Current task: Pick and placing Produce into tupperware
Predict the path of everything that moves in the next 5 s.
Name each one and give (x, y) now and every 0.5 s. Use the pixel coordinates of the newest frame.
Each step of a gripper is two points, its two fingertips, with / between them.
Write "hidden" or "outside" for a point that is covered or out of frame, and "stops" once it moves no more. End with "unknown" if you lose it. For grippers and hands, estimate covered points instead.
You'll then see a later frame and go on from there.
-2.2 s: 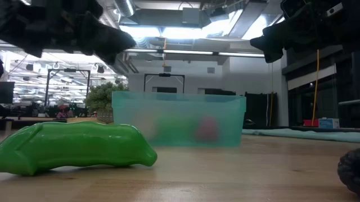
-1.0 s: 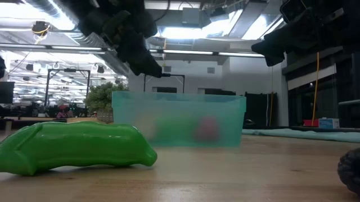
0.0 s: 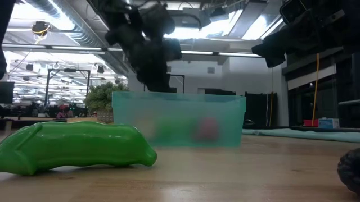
robot's left gripper: (175, 103)/(174, 102) (175, 113)/(174, 112) (178, 102)/(177, 99) (161, 65)/(158, 60) (125, 43)/(116, 33) (120, 38)/(109, 27) (110, 33)/(94, 21) (100, 34)/(81, 21) (97, 35)/(77, 22) stops
robot's right gripper: (264, 42)/(253, 51) (265, 43)/(253, 52) (264, 44)/(253, 52) (268, 55)/(256, 63) (277, 47)/(263, 57) (293, 38)/(273, 50) (305, 39)/(279, 51) (353, 33)/(305, 54) outside/(323, 64) outside/(320, 62) outside/(330, 139)

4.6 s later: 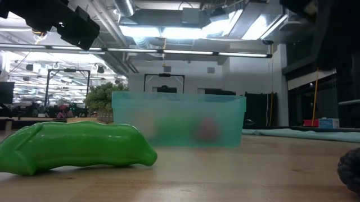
robot's right gripper: outside/(321, 73) outside/(331, 145) outside/(341, 174) outside/(329, 191) outside/(310, 188) outside/(314, 190) outside/(322, 192) outside/(330, 196) (286, 124)/(276, 124) (263, 40)/(261, 42) (256, 49)/(256, 52)

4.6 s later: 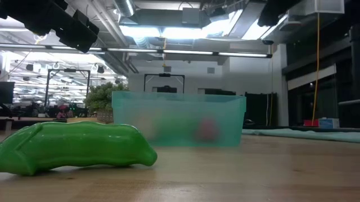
dark toy blackberry: hidden hidden hidden (230, 31) (206, 45) (195, 61) (190, 78) (183, 113) (179, 125) (177, 131) (174, 136)
red toy fruit: (207, 130) (207, 130) (207, 130) (207, 130) (207, 130) (207, 130) (207, 130) (207, 130) (210, 130) (214, 130) (217, 130)
robot's left gripper: (95, 40)/(75, 28) (95, 40)/(75, 28) (96, 37)/(76, 25) (102, 42)/(84, 32) (101, 44)/(83, 34) (99, 48)/(80, 37) (99, 48)/(80, 38) (97, 52)/(78, 42) (96, 54)/(77, 45) stops
robot's right gripper: (262, 27)/(261, 30) (249, 50)/(249, 54) (237, 26)/(233, 34) (234, 21)/(230, 28) (204, 38)/(204, 44) (173, 72)/(174, 77) (183, 74)/(184, 77) (176, 116)/(177, 118) (172, 123)/(173, 126) (170, 119)/(171, 125) (168, 116)/(170, 125)

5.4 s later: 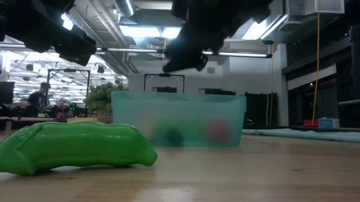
robot's left gripper: (95, 52)/(76, 42) (87, 46)/(64, 34) (97, 32)/(76, 19) (99, 10)/outside (88, 2)/outside outside (79, 16)/outside (86, 17)/outside (96, 83)/(77, 72) (90, 139)/(67, 144) (92, 163)/(68, 176)
robot's right gripper: (166, 60)/(165, 75) (198, 23)/(191, 42) (242, 21)/(226, 40) (241, 18)/(225, 37) stops

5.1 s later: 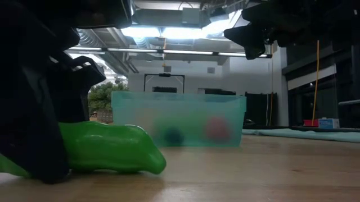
green toy pea pod: (80, 149) (80, 148) (74, 88) (100, 0) (113, 13) (124, 19) (132, 18) (149, 19) (168, 31) (170, 48) (174, 64)
robot's left gripper: (91, 164)/(68, 176) (90, 165)/(72, 175) (82, 107)/(68, 106) (108, 17)/(101, 10) (120, 27)/(115, 20) (129, 29)/(124, 21) (136, 30)/(131, 21) (148, 31)/(144, 22) (181, 44)/(178, 36) (178, 67)/(177, 60) (166, 69)/(165, 63)
robot's right gripper: (241, 17)/(224, 35) (241, 18)/(224, 35) (241, 17)/(224, 35) (244, 14)/(227, 32) (283, 11)/(254, 32) (292, 7)/(264, 29) (290, 8)/(263, 30) (290, 8)/(263, 30) (290, 10)/(263, 32) stops

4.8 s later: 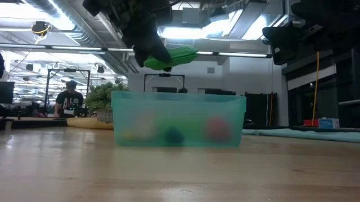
green toy pea pod: (171, 58) (177, 72) (184, 86) (189, 102) (189, 126) (188, 131) stops
robot's left gripper: (170, 68)/(169, 62) (167, 68)/(166, 62) (174, 108)/(173, 103) (184, 109)/(183, 104) (183, 114)/(183, 107) (184, 50)/(181, 39) (147, 34)/(141, 25) (116, 39)/(112, 33) (105, 49)/(100, 43) (105, 56)/(100, 51) (104, 61)/(100, 57)
robot's right gripper: (290, 12)/(263, 33) (286, 16)/(260, 36) (286, 17)/(260, 38) (286, 17)/(260, 38) (286, 18)/(260, 38) (286, 22)/(261, 42) (285, 23)/(260, 43) (274, 30)/(253, 48) (273, 31)/(254, 49) (274, 31)/(254, 50) (271, 27)/(252, 46)

